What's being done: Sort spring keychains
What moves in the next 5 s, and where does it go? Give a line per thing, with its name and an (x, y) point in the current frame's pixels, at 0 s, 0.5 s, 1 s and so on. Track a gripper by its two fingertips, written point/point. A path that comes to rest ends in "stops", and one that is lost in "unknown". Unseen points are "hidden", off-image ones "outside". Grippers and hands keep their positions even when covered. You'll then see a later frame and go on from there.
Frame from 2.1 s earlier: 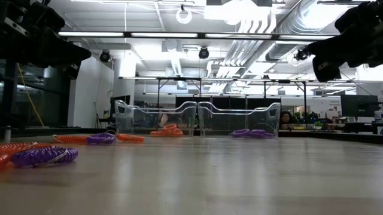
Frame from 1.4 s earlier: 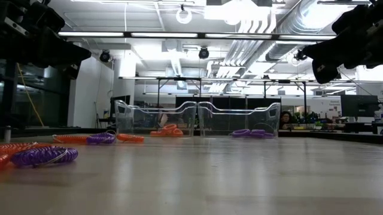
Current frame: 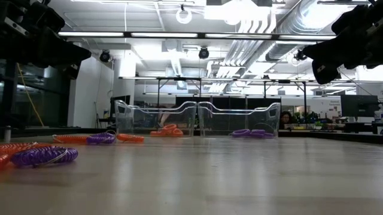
robot's left gripper: (88, 55)/(88, 55) (88, 55)/(88, 55) (88, 55)/(88, 55) (89, 53)/(89, 53) (96, 51)/(95, 50) (101, 62)/(101, 57) (87, 95)/(92, 91) (91, 117)/(98, 117) (95, 128)/(101, 129) (89, 137)/(96, 139) (90, 142)/(96, 143)

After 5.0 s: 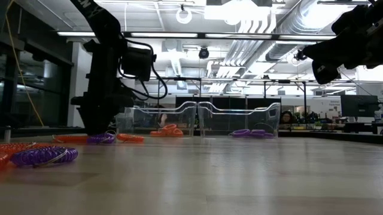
purple spring keychain: (102, 137) (102, 137) (134, 116) (168, 95) (202, 76) (220, 85) (221, 104) (221, 118) (218, 130) (218, 134) (218, 134)
orange spring keychain: (130, 138) (130, 138) (133, 138) (136, 138) stops
robot's left gripper: (90, 142)/(96, 143) (89, 145)/(89, 146) (109, 130)/(109, 130) (152, 87)/(152, 87) (200, 74)/(200, 74) (217, 82)/(217, 82) (215, 96)/(215, 96) (215, 94)/(224, 94) (210, 84)/(219, 83) (180, 78)/(186, 77) (127, 97)/(132, 96)

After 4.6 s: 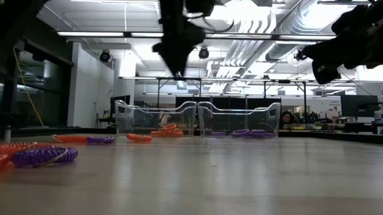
orange spring keychain: (139, 137) (139, 137) (139, 137) (139, 137) (138, 137) (137, 138) (136, 138) (140, 124) (147, 102) (153, 88) (154, 89)
robot's left gripper: (172, 78)/(178, 77) (119, 103)/(124, 103) (124, 118)/(131, 118) (128, 129)/(136, 131) (127, 139)/(135, 142) (128, 141)/(133, 143) (128, 142)/(129, 142) (137, 125)/(137, 125) (141, 104)/(141, 104) (155, 85)/(155, 85) (155, 85)/(155, 85)

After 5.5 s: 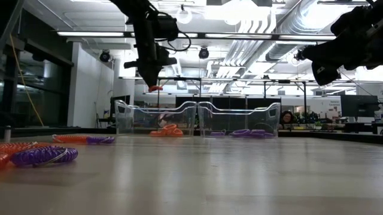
orange spring keychain: (156, 89) (166, 97) (165, 116) (163, 125) (161, 128) (159, 130) stops
robot's left gripper: (152, 91)/(152, 91) (163, 100)/(163, 100) (161, 103)/(164, 103) (160, 99)/(166, 100) (153, 79)/(158, 78) (129, 79)/(135, 78) (87, 91)/(91, 90) (71, 113)/(74, 112) (67, 124)/(68, 124) (69, 128)/(70, 128) (71, 128)/(72, 128)

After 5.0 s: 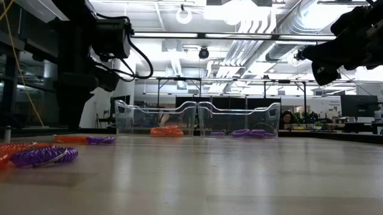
orange spring keychain: (72, 139) (72, 139) (72, 139) (72, 139) (72, 139) (89, 124) (117, 99) (136, 91) (148, 92) (148, 112) (149, 133)
robot's left gripper: (71, 128)/(72, 128) (71, 128)/(72, 129) (70, 138)/(71, 139) (66, 144)/(66, 145) (64, 145)/(64, 145) (77, 130)/(77, 130) (115, 98)/(115, 98) (147, 77)/(147, 77) (147, 92)/(147, 92) (143, 103)/(147, 103) (142, 99)/(148, 99)

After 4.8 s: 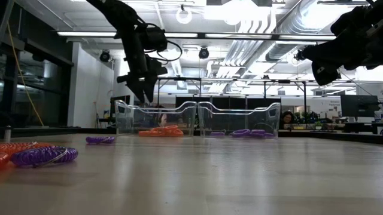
purple spring keychain: (101, 140) (101, 140) (101, 140) (101, 140) (101, 140) (101, 140) (100, 140) (101, 140) (108, 140) (154, 111) (187, 90)
robot's left gripper: (143, 103)/(150, 103) (133, 90)/(136, 90) (117, 92)/(117, 92) (94, 113)/(94, 113) (94, 119)/(97, 118) (95, 136)/(99, 137) (89, 146)/(92, 148) (91, 148)/(91, 148) (102, 139)/(102, 139) (149, 106)/(149, 106) (183, 86)/(183, 86)

